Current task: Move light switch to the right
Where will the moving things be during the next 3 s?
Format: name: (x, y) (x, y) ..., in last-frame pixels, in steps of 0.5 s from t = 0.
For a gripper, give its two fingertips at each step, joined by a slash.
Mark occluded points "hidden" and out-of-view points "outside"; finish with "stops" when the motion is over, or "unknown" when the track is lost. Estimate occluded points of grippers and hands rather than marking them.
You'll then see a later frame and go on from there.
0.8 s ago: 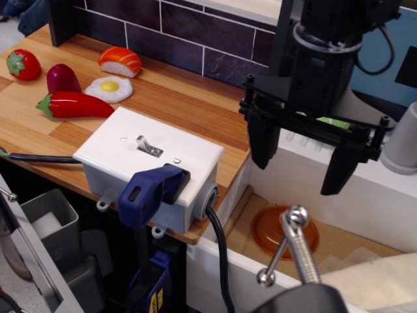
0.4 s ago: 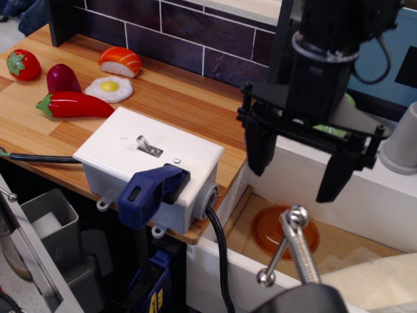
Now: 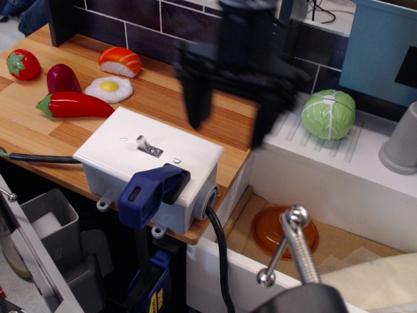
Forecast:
silver toggle switch lever: (144, 143) (144, 143) (144, 143) (144, 143) (146, 144) (151, 146) (156, 147)
black two-finger gripper: (195, 127)/(255, 147) (120, 106)/(167, 126) (118, 122)/(163, 142) (116, 138)/(159, 158) (120, 148)/(164, 168) (135, 149)/(181, 169) (149, 151)/(197, 170)

